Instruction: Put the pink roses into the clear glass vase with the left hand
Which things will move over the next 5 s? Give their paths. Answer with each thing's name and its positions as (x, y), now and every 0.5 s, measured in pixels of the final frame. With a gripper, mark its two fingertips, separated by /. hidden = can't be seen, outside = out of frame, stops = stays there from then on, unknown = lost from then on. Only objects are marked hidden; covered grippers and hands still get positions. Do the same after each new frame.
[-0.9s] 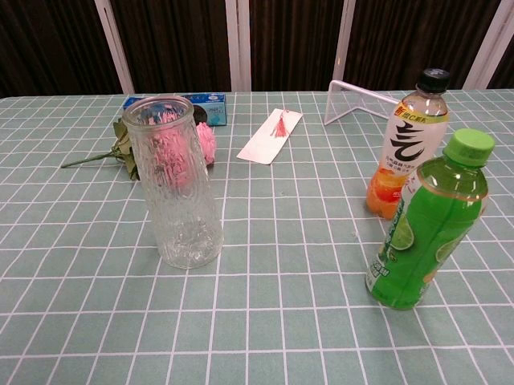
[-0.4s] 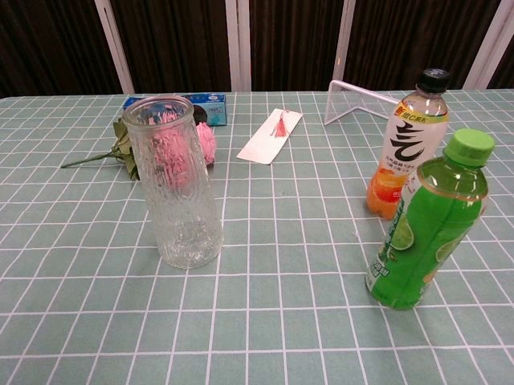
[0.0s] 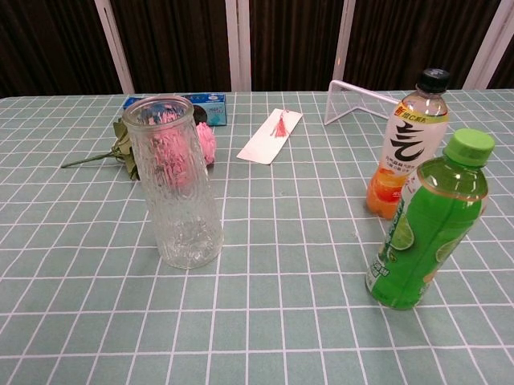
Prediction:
pink rose bouquet: (157, 149) (157, 149) (157, 149) (157, 149) (157, 149) (157, 149) (154, 149) (154, 93) (118, 29) (144, 16) (169, 19)
black two-finger gripper: outside outside outside (96, 105)/(73, 164) (135, 112)/(115, 171) (160, 123)/(143, 175) (159, 138)/(149, 167) (145, 90)/(139, 109) outside outside outside

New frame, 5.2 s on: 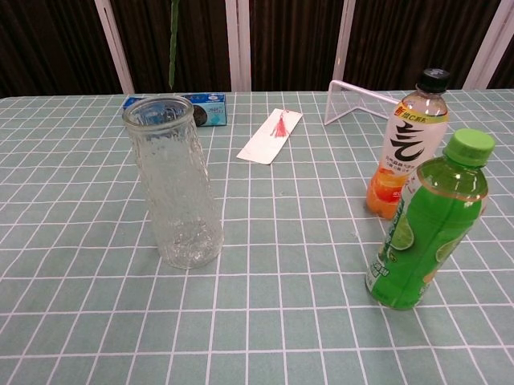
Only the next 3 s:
pink rose bouquet: (174, 20) (172, 20) (171, 32) (175, 53) (168, 58) stops
black two-finger gripper: outside outside outside (181, 53)/(187, 71) (151, 32)/(138, 80) outside outside

